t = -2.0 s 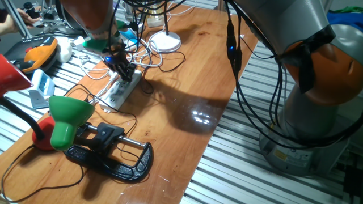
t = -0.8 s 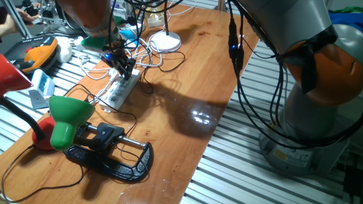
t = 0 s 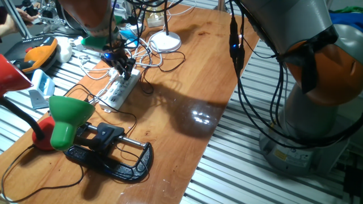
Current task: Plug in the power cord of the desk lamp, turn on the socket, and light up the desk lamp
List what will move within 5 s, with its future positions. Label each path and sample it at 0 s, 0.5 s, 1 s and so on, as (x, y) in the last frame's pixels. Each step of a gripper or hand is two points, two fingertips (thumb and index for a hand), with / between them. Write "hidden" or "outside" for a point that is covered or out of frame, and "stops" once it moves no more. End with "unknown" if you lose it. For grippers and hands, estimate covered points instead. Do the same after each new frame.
human hand: (31, 24)/(39, 16) (31, 24)/(39, 16) (31, 24)/(39, 16) (31, 24)/(38, 16) (30, 24)/(37, 16) (29, 22)/(36, 15) (28, 21)/(35, 14) (27, 19)/(33, 13) (24, 14)/(30, 8) (23, 9)/(31, 4) (23, 9)/(28, 6)
gripper: (122, 72)/(128, 74) (123, 73)/(126, 74) (124, 74)/(126, 74) (122, 73)/(129, 75) (118, 71)/(129, 74) (119, 70)/(123, 71) (118, 70)/(124, 72) (113, 64)/(126, 70) (111, 56)/(124, 61) (113, 52)/(120, 54) (117, 53)/(117, 53)

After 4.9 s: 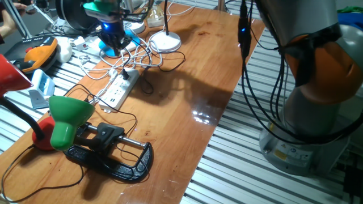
human hand: (23, 9)/(28, 6) (23, 10)/(27, 6) (22, 12)/(27, 7) (22, 12)/(26, 7) (22, 12)/(26, 7) (22, 14)/(26, 8) (23, 15)/(27, 8) (23, 16)/(27, 9) (24, 16)/(27, 9) (26, 19)/(28, 11) (27, 19)/(29, 12)
gripper: (116, 53)/(118, 53) (116, 54)/(116, 54) (116, 55)/(116, 55) (114, 53)/(114, 53) (114, 54)/(114, 54) (115, 56)/(115, 56) (116, 57)/(116, 57) (116, 58)/(116, 58) (116, 59)/(116, 59) (115, 66)/(115, 66) (116, 68)/(116, 68)

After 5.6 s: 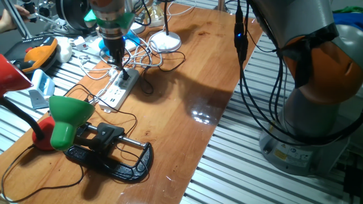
human hand: (28, 20)/(30, 14) (28, 21)/(30, 14) (28, 22)/(30, 15) (28, 23)/(30, 16) (28, 23)/(30, 17) (29, 24)/(31, 18) (29, 25)/(31, 18) (30, 25)/(32, 19) (29, 24)/(31, 18) (26, 20)/(29, 13) (23, 14)/(27, 8)
gripper: (118, 69)/(118, 69) (121, 69)/(121, 69) (119, 71)/(119, 71) (119, 73)/(119, 73) (118, 73)/(118, 73) (119, 75)/(119, 75) (119, 75)/(119, 75) (120, 76)/(120, 76) (120, 76)/(120, 76) (117, 70)/(117, 70) (114, 59)/(114, 59)

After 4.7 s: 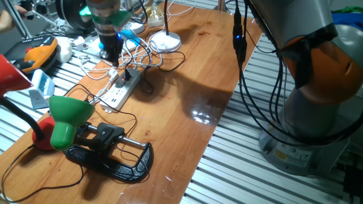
human hand: (25, 18)/(28, 11) (21, 11)/(26, 6) (20, 9)/(27, 3) (24, 7)/(29, 1) (27, 7)/(31, 3) (27, 6)/(32, 1) (33, 5)/(43, 1) (34, 5)/(43, 1) (35, 5)/(44, 1) (28, 6)/(36, 1) (20, 8)/(25, 3)
gripper: (115, 66)/(115, 66) (115, 55)/(115, 55) (118, 44)/(118, 44) (125, 37)/(125, 37) (131, 34)/(131, 34) (133, 32)/(133, 32) (137, 29)/(137, 29) stops

